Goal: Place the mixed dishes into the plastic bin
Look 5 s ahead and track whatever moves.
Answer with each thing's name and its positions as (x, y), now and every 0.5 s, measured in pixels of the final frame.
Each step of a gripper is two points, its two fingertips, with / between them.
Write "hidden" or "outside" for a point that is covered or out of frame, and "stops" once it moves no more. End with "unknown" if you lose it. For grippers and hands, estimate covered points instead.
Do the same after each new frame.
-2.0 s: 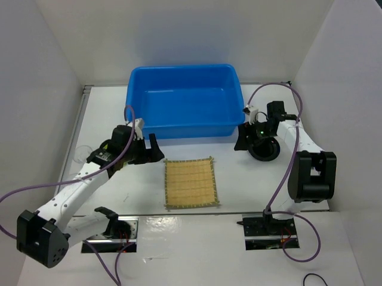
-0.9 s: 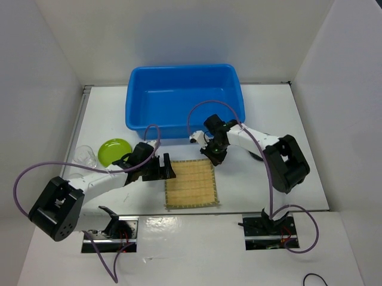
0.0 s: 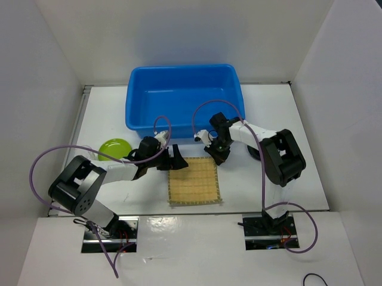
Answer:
woven bamboo mat: (194, 181) (199, 183) (198, 189) (196, 169) (199, 98) (198, 91) (205, 104) (205, 108) stops
robot's left gripper: (174, 166)/(187, 165) (177, 169)/(181, 169) (177, 173)/(180, 173) (175, 151)/(175, 151) (175, 81)/(175, 81) (177, 78)/(177, 78) (187, 96)/(188, 96) (178, 94)/(190, 89) (144, 89)/(166, 84) (132, 149)/(153, 147) (112, 147)/(134, 146)
robot's right gripper: (217, 165)/(217, 165) (217, 164)/(217, 164) (233, 152)/(233, 152) (270, 153)/(270, 153) (279, 155)/(279, 155) (278, 155)/(278, 155) (279, 159)/(279, 159) (279, 158)/(282, 158) (281, 156)/(285, 156) (285, 155)/(291, 156) (275, 149)/(284, 150)

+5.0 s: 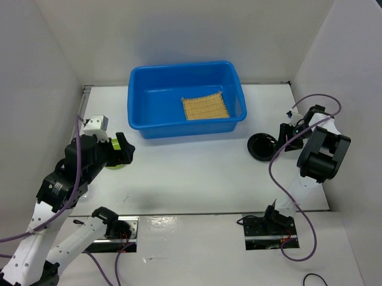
black plate: (264, 147) (257, 148) (264, 136) (264, 85) (216, 100) (211, 103) (214, 107) stops
green plate: (115, 153) (115, 153) (115, 153) (115, 153) (115, 153) (115, 153) (115, 153) (115, 153) (115, 153) (116, 157) (118, 168)
robot's left gripper: (112, 147)/(134, 146) (111, 148)/(134, 147) (111, 148)/(134, 147) (111, 147)/(134, 146) (113, 147)/(136, 146) (114, 148)/(136, 145) (115, 148)/(137, 146) (108, 142)/(129, 138) (119, 155)/(137, 152) (127, 160)/(135, 159) (129, 158)/(129, 158)
robot's right gripper: (275, 149)/(284, 150) (271, 146)/(271, 146) (277, 134)/(277, 134) (287, 79)/(287, 79) (225, 89)/(225, 89) (221, 96)/(221, 96) (219, 97)/(230, 92) (237, 112)/(249, 105) (244, 148)/(255, 143) stops

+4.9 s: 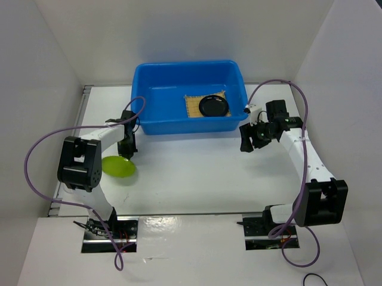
green plate: (118, 166) (119, 175) (118, 180) (118, 181) (118, 182) (117, 182) (119, 182) (120, 182) (120, 183) (117, 186) (131, 171)
robot's left gripper: (129, 158)/(129, 158) (132, 159)/(132, 159) (125, 159)/(145, 158) (130, 157)/(131, 156) (125, 174)/(127, 172) (128, 184)/(140, 176) (136, 183)/(150, 177) (131, 185)/(144, 182) (123, 186)/(135, 187) (132, 185)/(132, 185) (142, 174)/(142, 174)

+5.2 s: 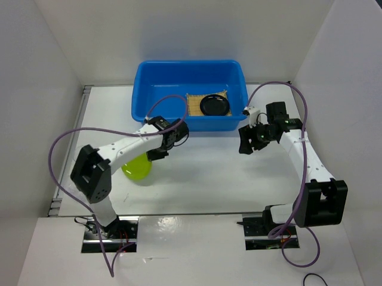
green plate: (137, 165) (148, 139) (172, 103) (195, 89) (206, 94) (209, 98) (215, 103) (218, 105) stops
robot's left gripper: (150, 159)/(150, 159) (160, 134)/(160, 134) (187, 92)/(187, 92) (205, 96)/(205, 96) (214, 103)/(214, 103) (215, 108)/(215, 108) (218, 106)/(220, 106) (213, 98)/(228, 104) (124, 91)/(145, 85) (79, 142)/(96, 132) (83, 149)/(98, 138)
robot's right gripper: (240, 151)/(250, 146) (241, 151)/(252, 146) (244, 151)/(255, 147) (246, 151)/(257, 147) (251, 150)/(262, 147) (262, 149)/(274, 148) stops

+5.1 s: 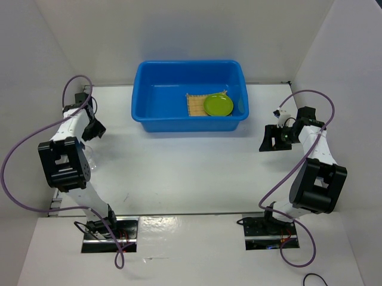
clear plastic cup: (85, 158) (87, 151) (130, 90) (159, 95) (170, 110) (171, 112) (168, 112) stops
robot's left gripper: (84, 148)/(98, 138) (91, 143)/(91, 143) (125, 71)/(125, 71) (176, 106)/(176, 106) (177, 113)/(177, 113) (176, 116)/(177, 116) (163, 107)/(177, 109) (152, 79)/(174, 77) (85, 150)/(104, 137) (84, 166)/(99, 153) (84, 170)/(97, 155)
robot's right gripper: (260, 150)/(272, 149) (260, 150)/(272, 149) (259, 153)/(269, 153) (259, 153)/(269, 153) (258, 155)/(268, 155) (258, 155)/(268, 155) (258, 155)/(269, 155) (259, 156)/(269, 157) (259, 156)/(269, 157) (262, 156)/(272, 157) (263, 156)/(273, 158)

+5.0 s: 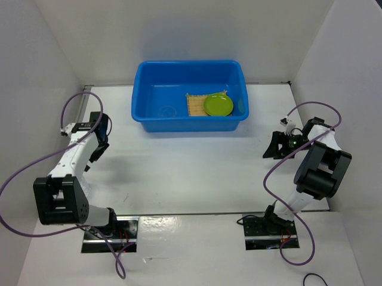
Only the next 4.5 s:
clear plastic cup: (167, 113) (167, 113) (167, 113) (167, 113) (167, 113) (167, 113) (167, 113) (171, 113) (175, 112) (178, 111)
clear plastic cup: (78, 186) (78, 186) (78, 186) (80, 171) (103, 123) (142, 94) (160, 106) (157, 110) (155, 112) (156, 113)
robot's left gripper: (83, 169)/(97, 154) (78, 177)/(87, 159) (77, 181)/(86, 164) (85, 166)/(85, 166) (85, 105)/(85, 105) (156, 82)/(156, 82) (162, 98)/(162, 98) (159, 112)/(159, 112) (158, 113)/(159, 113) (149, 100)/(163, 101)

